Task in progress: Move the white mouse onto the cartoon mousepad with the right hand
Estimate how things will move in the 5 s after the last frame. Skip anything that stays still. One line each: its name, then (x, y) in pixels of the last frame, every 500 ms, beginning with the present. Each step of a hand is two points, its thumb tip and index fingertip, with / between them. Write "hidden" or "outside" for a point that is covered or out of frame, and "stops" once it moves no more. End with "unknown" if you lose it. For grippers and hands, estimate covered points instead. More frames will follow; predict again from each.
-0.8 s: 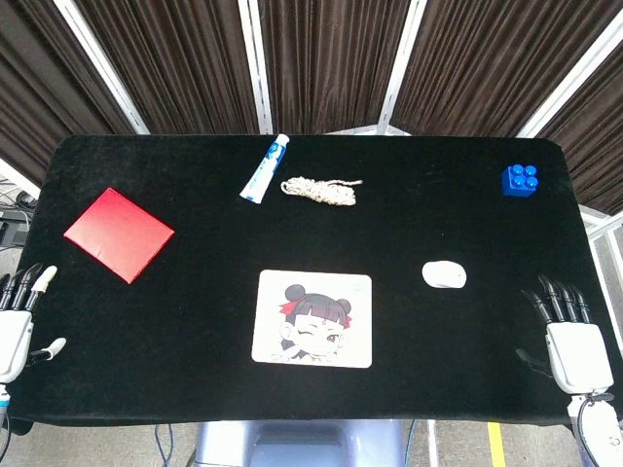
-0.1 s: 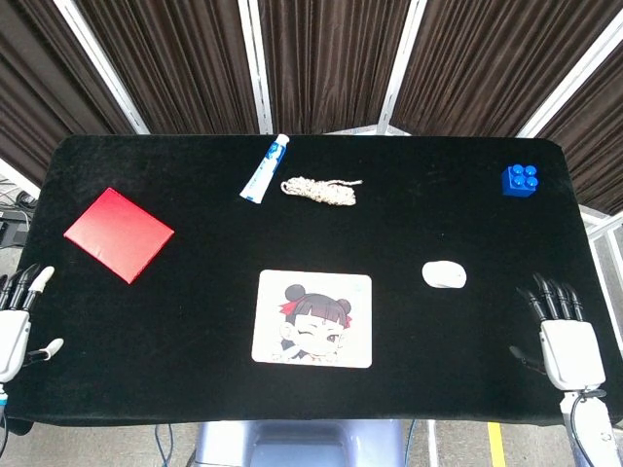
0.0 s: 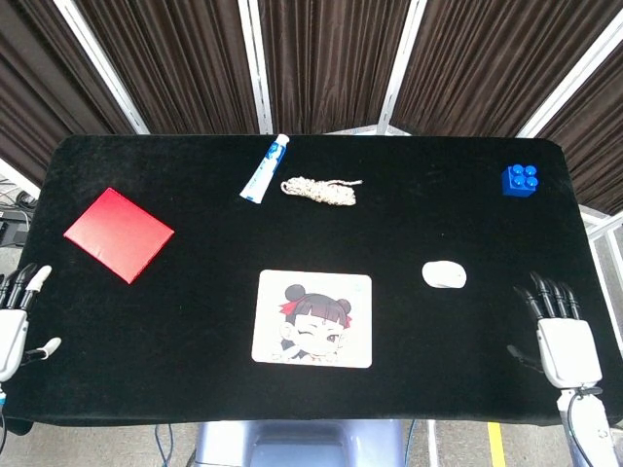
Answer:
white computer mouse: (444, 274) (444, 274) (444, 274) (444, 274) (444, 274) (437, 271) (398, 282) (348, 305) (319, 311) (312, 312) (311, 312)
left robot hand: (59, 340)/(50, 267) (59, 338)/(48, 265) (60, 337)/(48, 264) (61, 335)/(50, 262) (61, 333)/(49, 261) (62, 331)/(50, 259) (62, 331)/(49, 259) (58, 329)/(44, 257) stops
right robot hand: (507, 346)/(514, 287) (467, 326)/(472, 266) (446, 310)/(449, 256) (440, 296)/(443, 250) (439, 291)/(442, 251) (433, 286)/(436, 253) (398, 296)/(392, 268) (343, 323)/(328, 301) (312, 330)/(294, 316) (304, 330)/(286, 317) (302, 331)/(283, 314)

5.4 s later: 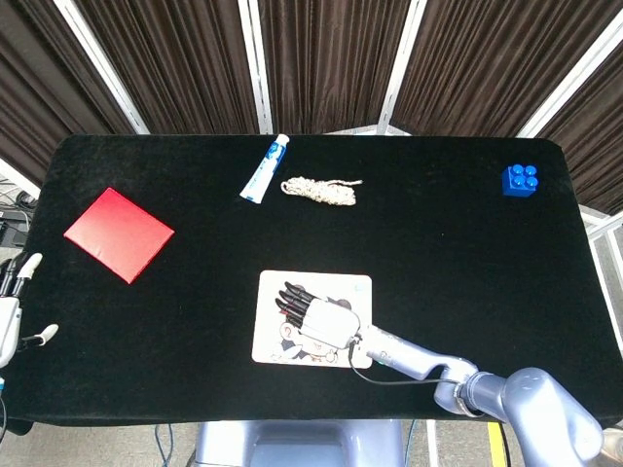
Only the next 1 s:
left robot hand: (56, 326)/(41, 254) (60, 328)/(45, 256) (70, 332)/(56, 260)
right robot hand: (302, 332)/(280, 310) (338, 319)/(319, 289) (425, 308)/(416, 262)

